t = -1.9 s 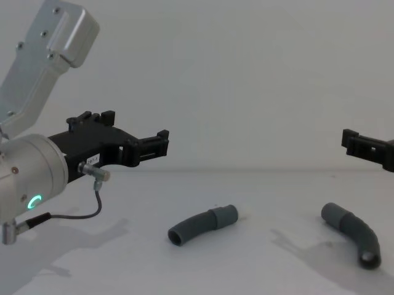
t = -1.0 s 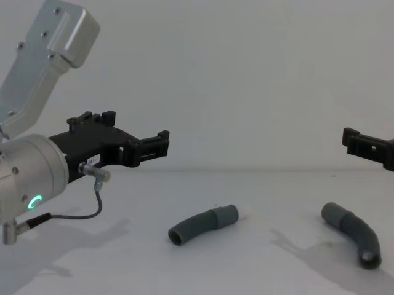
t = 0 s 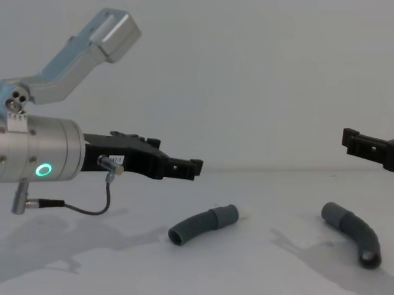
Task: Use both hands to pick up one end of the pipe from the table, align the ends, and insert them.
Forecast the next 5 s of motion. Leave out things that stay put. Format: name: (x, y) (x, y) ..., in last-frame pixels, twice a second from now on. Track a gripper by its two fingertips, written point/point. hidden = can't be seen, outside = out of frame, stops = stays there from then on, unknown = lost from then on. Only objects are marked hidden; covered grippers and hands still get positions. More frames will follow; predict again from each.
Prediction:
left gripper: (198, 169)/(155, 147) (205, 182)/(169, 157) (212, 195)/(180, 166) (217, 205)/(186, 176) (222, 213)/(191, 187) (227, 221)/(196, 198) (227, 222)/(201, 204) (224, 220)/(206, 207) (221, 218)/(209, 210) stops
right gripper: (345, 138)/(393, 122) (345, 138)/(393, 122) (345, 138)/(393, 122) (345, 138)/(393, 122) (345, 138)/(393, 122) (345, 138)/(393, 122) (345, 138)/(393, 122) (345, 138)/(393, 122) (345, 140)/(393, 124) (345, 150)/(393, 136) (344, 160)/(393, 148)

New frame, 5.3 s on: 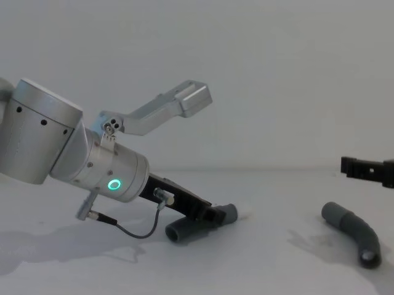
gray hose with white connector: (207, 221) (207, 221) (207, 221) (207, 221) (207, 221) (207, 221) (207, 220) (209, 218) (211, 216) (211, 196) (202, 184)
gray hose with socket end: (356, 231) (356, 231) (356, 231) (356, 231) (356, 231) (356, 231) (356, 231) (356, 229) (356, 227) (356, 193) (371, 158)
left gripper: (222, 218)/(210, 210) (222, 218)/(210, 210) (222, 218)/(210, 210) (222, 218)/(210, 210) (222, 218)/(210, 210) (222, 218)/(210, 210) (222, 218)/(210, 209) (224, 216)/(212, 207) (225, 214)/(214, 204) (225, 195)/(214, 184) (216, 184)/(206, 171)
right gripper: (344, 166)/(393, 155) (339, 187)/(385, 182) (331, 202)/(370, 196) (327, 219)/(367, 209) (327, 230)/(370, 218) (328, 233)/(368, 220) (335, 232)/(361, 221) (339, 230)/(357, 220) (344, 227)/(354, 218) (344, 192)/(356, 184) (358, 159)/(372, 149)

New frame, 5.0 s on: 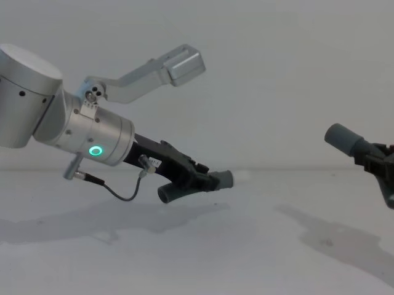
gray hose with white connector: (202, 184) (209, 169) (216, 154) (218, 144) (218, 141) (216, 140) (216, 140) (219, 142) (223, 143) (226, 145) (228, 146)
gray hose with socket end: (371, 158) (363, 161) (355, 165) (350, 166) (349, 168) (352, 172) (360, 174) (366, 174) (364, 177) stops
left gripper: (216, 184)/(206, 171) (221, 169)/(213, 155) (227, 155)/(221, 138) (228, 147)/(224, 128) (226, 144)/(223, 125) (224, 143)/(222, 123) (223, 143)/(222, 123) (226, 145)/(225, 125) (231, 147)/(229, 126) (233, 148)/(231, 128) (235, 149)/(234, 129)
right gripper: (358, 159)/(372, 149) (350, 162)/(362, 150) (341, 165)/(351, 150) (335, 168)/(343, 151) (333, 172)/(340, 154) (337, 176)/(344, 158) (345, 179)/(352, 161) (351, 179)/(359, 162) (348, 182)/(356, 164) stops

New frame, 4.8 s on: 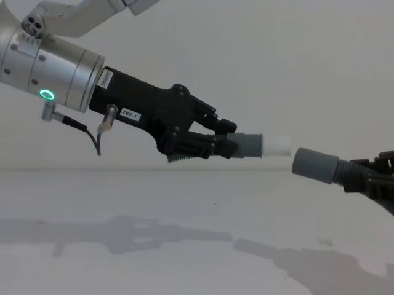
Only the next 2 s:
gray hose with white connector: (227, 146) (229, 146) (231, 146) (234, 149) (235, 152)
gray hose with socket end: (362, 178) (361, 176) (360, 172) (357, 170) (355, 169)
left gripper: (235, 149)/(233, 129) (236, 149)/(235, 129) (239, 151)/(238, 130) (241, 153)/(241, 132) (241, 156)/(242, 134)
right gripper: (347, 183)/(355, 166) (345, 181)/(353, 163) (344, 176)/(353, 160) (342, 174)/(350, 157) (339, 173)/(346, 156)

